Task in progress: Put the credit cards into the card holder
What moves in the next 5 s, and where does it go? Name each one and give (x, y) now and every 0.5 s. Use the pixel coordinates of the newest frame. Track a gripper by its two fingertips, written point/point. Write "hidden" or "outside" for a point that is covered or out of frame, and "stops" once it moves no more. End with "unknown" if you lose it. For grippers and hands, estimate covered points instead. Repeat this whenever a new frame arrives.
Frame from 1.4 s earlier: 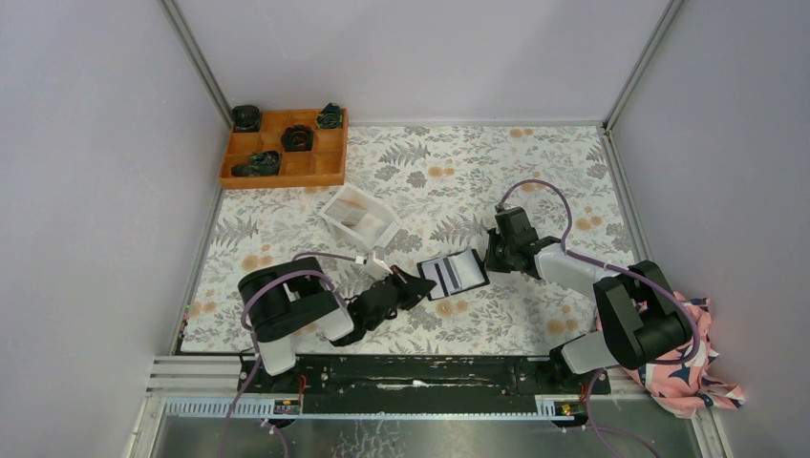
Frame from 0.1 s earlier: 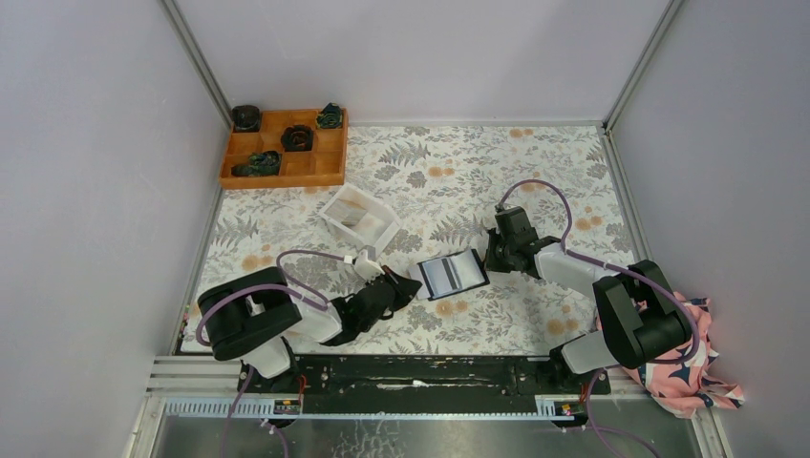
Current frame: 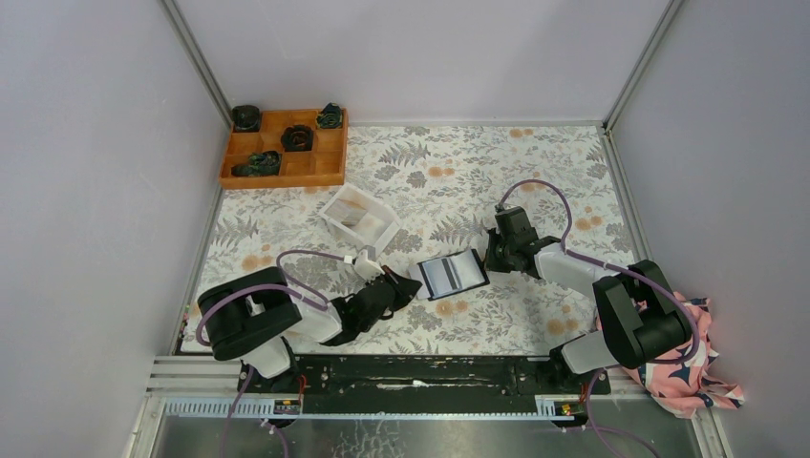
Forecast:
pale credit card with black stripe: (444, 276) (441, 277) (437, 279) (436, 279) (444, 278) (452, 276) (460, 273) (452, 277) (451, 277) (454, 275) (457, 272)
robot's left gripper: (420, 283)/(420, 283) (424, 281)/(424, 281) (428, 282)/(428, 282) (431, 282)/(431, 282) (443, 278)/(443, 278) (453, 275)/(453, 275) stops

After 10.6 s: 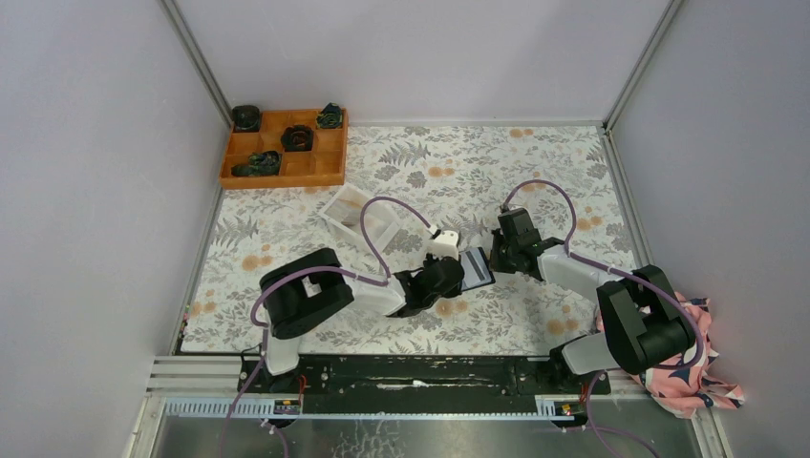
robot's left gripper: (458, 272)/(458, 272) (460, 270)/(460, 270) (461, 269)/(461, 269) (460, 267)/(467, 269) (437, 239)/(455, 242) (398, 214)/(434, 223) (398, 212)/(431, 220) (371, 216)/(405, 215) (425, 182)/(446, 183) (451, 175)/(466, 182) (452, 179)/(470, 182)
robot's right gripper: (490, 265)/(490, 265) (490, 265)/(490, 265) (490, 265)/(490, 265) (489, 265)/(489, 265) (483, 240)/(490, 241) (461, 177)/(492, 175) (437, 161)/(471, 157) (447, 168)/(482, 166) (461, 170)/(497, 171) (462, 179)/(497, 180) (462, 178)/(497, 178)

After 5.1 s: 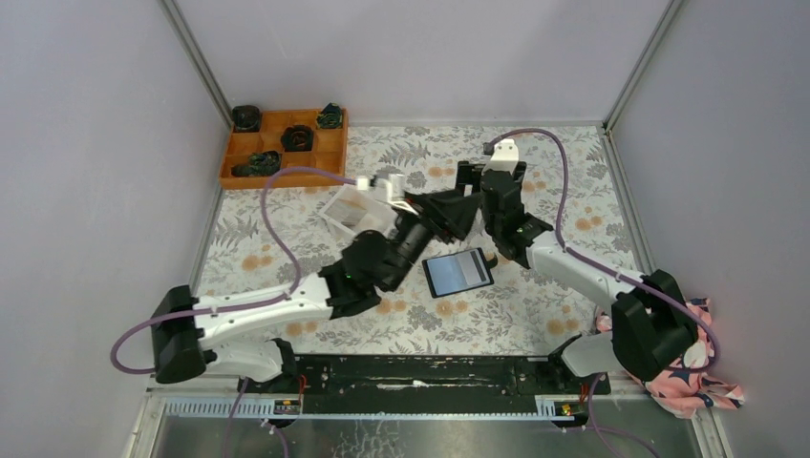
robot's left gripper: (459, 191)/(480, 194) (392, 207)/(429, 204) (366, 202)/(406, 198) (355, 194)/(390, 189) (333, 235)/(355, 217) (337, 241)/(351, 220) (332, 241)/(343, 218) (332, 241)/(342, 219) (328, 245)/(338, 221) (325, 243)/(335, 219) (321, 240)/(329, 218)
robot's right gripper: (462, 176)/(498, 176) (453, 193)/(487, 187) (431, 194)/(461, 185) (422, 196)/(451, 185) (410, 201)/(437, 187) (389, 201)/(414, 187) (385, 202)/(410, 189) (386, 204)/(411, 190) (369, 199)/(391, 186) (348, 206)/(365, 193) (339, 209)/(356, 197)

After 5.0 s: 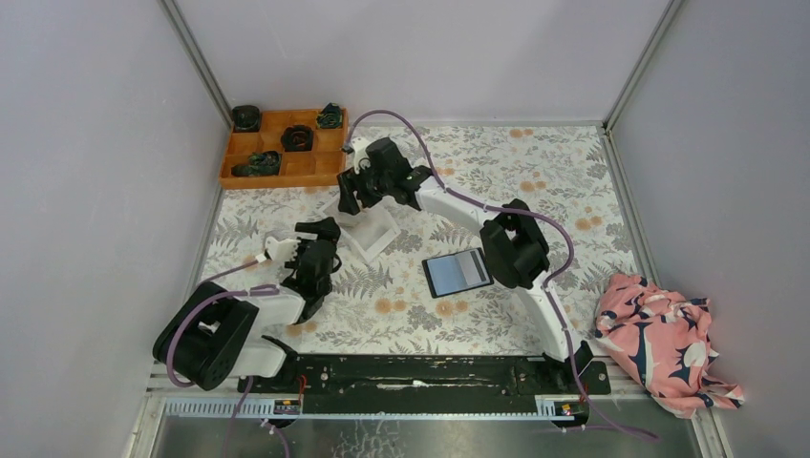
robot's left gripper: (321, 240)/(329, 218) (320, 248)/(324, 223) (322, 248)/(325, 221) (321, 250)/(324, 223) (318, 251)/(319, 226) (329, 255)/(330, 240) (338, 239)/(339, 224) stops
robot's right gripper: (340, 209)/(356, 198) (335, 208)/(351, 197) (333, 209)/(348, 198) (333, 208)/(346, 199) (336, 212)/(349, 202) (338, 211)/(350, 202) (346, 203)/(354, 197) (350, 202)/(359, 196) (358, 197)/(360, 195) (363, 192)/(365, 191) (368, 187)/(369, 187)

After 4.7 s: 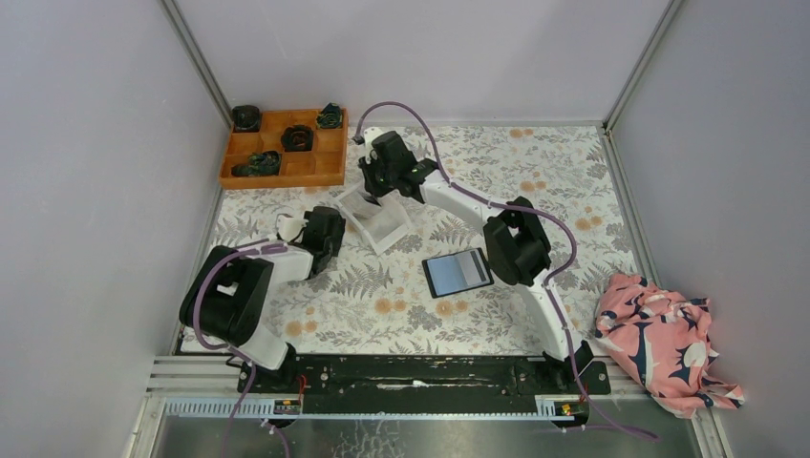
robot's right gripper: (367, 188)/(367, 188) (369, 189)/(370, 188) (367, 199)/(371, 197) (364, 204)/(376, 197) (364, 204)/(376, 198) (365, 207)/(375, 203) (367, 205)/(371, 203) (364, 202)/(370, 200) (363, 197)/(365, 196) (365, 205)/(376, 201) (371, 209)/(381, 205)

